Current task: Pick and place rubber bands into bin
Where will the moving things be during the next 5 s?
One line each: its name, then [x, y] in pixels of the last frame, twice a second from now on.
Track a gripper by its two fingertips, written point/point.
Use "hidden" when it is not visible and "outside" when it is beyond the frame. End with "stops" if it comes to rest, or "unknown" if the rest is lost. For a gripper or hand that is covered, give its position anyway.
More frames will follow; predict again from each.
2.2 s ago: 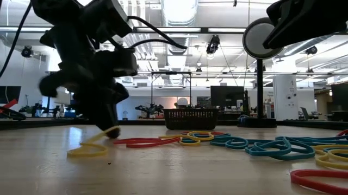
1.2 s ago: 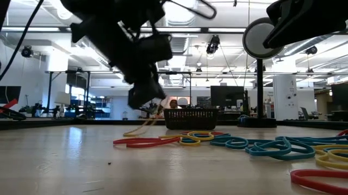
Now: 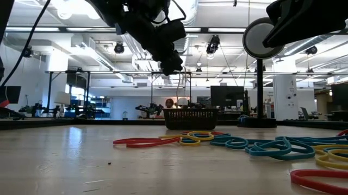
yellow rubber band: [179, 93] [179, 101] hidden hidden hidden hidden hidden hidden hidden hidden hidden
teal rubber band: [321, 141] [321, 141] [321, 141] [321, 141] [321, 141] [321, 141] [321, 141] [321, 141] [319, 139] [315, 138] [313, 140]
robot's left gripper: [180, 68]/[180, 68] [178, 78]/[178, 78] [177, 90]/[177, 90] [176, 94]/[177, 98] [175, 76]/[174, 79] [159, 58]/[157, 61] [140, 69]/[137, 72] [144, 59]/[142, 62] stops
robot's right gripper: [269, 45]/[265, 46] [269, 45]/[265, 46] [267, 43]/[263, 43] [264, 40]/[261, 41] [258, 63]/[256, 63] [227, 109]/[225, 107] [282, 97]/[278, 98] [330, 124]/[323, 124] [328, 133]/[322, 132] [335, 151]/[330, 150] outside

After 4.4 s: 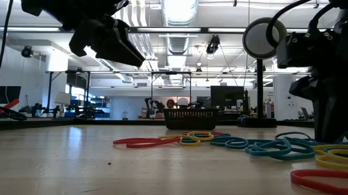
teal rubber band: [315, 138] [314, 139] [312, 141] [308, 141] [305, 141] [305, 141] [304, 141] [287, 128] [257, 83] [243, 67] [252, 83]
teal rubber band: [332, 145] [332, 145] [332, 146] [331, 146] [331, 146] [331, 146] [331, 146] [325, 134] [281, 99] [250, 84] [252, 97]
red rubber band: hidden hidden hidden hidden [346, 135] [346, 136] [346, 136] [345, 140] [337, 144] stops
robot's right gripper: [335, 152]/[329, 151] outside/[343, 153] outside [303, 127]/[303, 127] [319, 136]/[314, 135] [331, 141]/[314, 139] [331, 160]/[320, 155] [284, 124]/[284, 124] [256, 65]/[256, 65] [230, 38]/[230, 38] [264, 87]/[264, 87]

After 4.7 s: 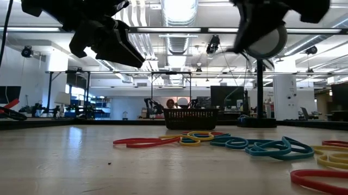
teal rubber band: [244, 70] [257, 92] [270, 113] [284, 134] [281, 123] [279, 112] [249, 94] [213, 75] [202, 86] [198, 103] [192, 111]
teal rubber band: [245, 87] [257, 103] [269, 120] [282, 136] [283, 136] stops
robot's right gripper: [235, 52]/[235, 52] [279, 106]/[276, 104] [292, 117]/[283, 112] [290, 140]/[282, 133] [291, 146]/[290, 145] [268, 107]/[268, 107] [238, 42]/[238, 42] [205, 44]/[205, 44] [188, 69]/[188, 69] [192, 92]/[192, 92] [192, 104]/[192, 103]

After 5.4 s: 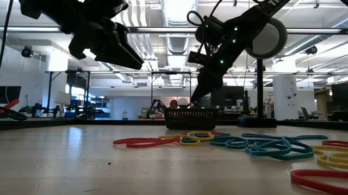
yellow rubber band: [189, 138] [189, 138] [189, 138] [189, 138] [189, 138] [189, 138] [189, 138] [188, 138] [186, 138] [182, 130] [180, 111]
robot's left gripper: [143, 64]/[141, 66] [141, 67]/[139, 70] [139, 70]/[137, 72] [138, 67]/[132, 68] [158, 89]/[147, 90] [192, 119]/[183, 123] [192, 128]/[184, 132] [192, 143]/[185, 147] [189, 146]/[189, 147] [189, 134]/[189, 135] [189, 94]/[189, 94]
robot's right gripper: [191, 102]/[191, 100] [201, 90]/[200, 91] [247, 100]/[241, 103] [297, 104]/[286, 105] [283, 88]/[280, 84] [288, 97]/[287, 93] stops

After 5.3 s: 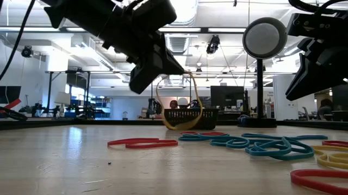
yellow rubber band: [179, 101] [185, 63] [191, 78] [188, 96] [184, 108] hidden hidden hidden hidden hidden hidden
robot's left gripper: [181, 72]/[181, 72] [187, 36]/[187, 36] [190, 58]/[190, 58] [186, 77]/[186, 77] [179, 101]/[179, 101] [182, 103]/[182, 103] [186, 91]/[187, 93] [168, 47]/[168, 47] [137, 31]/[136, 30] [126, 13]/[119, 8] [143, 19]/[140, 17]
robot's right gripper: [289, 98]/[288, 96] [288, 98]/[287, 96] [288, 98]/[287, 95] [286, 98]/[286, 96] [286, 99]/[285, 96] [285, 98]/[284, 96] [285, 99]/[284, 96] [286, 102]/[286, 100] [263, 94]/[264, 92] [281, 83]/[277, 84] [344, 117]/[336, 115]

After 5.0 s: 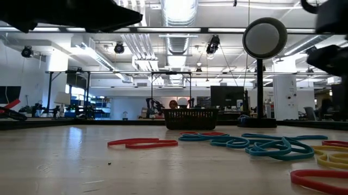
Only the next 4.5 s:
red rubber band: [337, 144] [337, 144] [337, 144] [336, 143] [331, 141] [329, 136] [331, 142] stops
small black object: hidden hidden hidden hidden [344, 133] [341, 125] [330, 104] [271, 66] [225, 80] [206, 98]
robot's left gripper: [143, 19]/[140, 17] [147, 22]/[146, 21] [147, 23]/[145, 23] [147, 25]/[145, 24] [147, 25]/[146, 25] [147, 26]/[146, 25] [147, 27]/[146, 27] [147, 27]/[146, 27] [147, 27]/[146, 27] [147, 31]/[145, 31]
robot's right gripper: outside/[345, 117] outside outside outside outside outside/[345, 124] [326, 109]/[326, 109] [258, 50]/[258, 50] [223, 73]/[223, 73] [203, 93]/[203, 93]

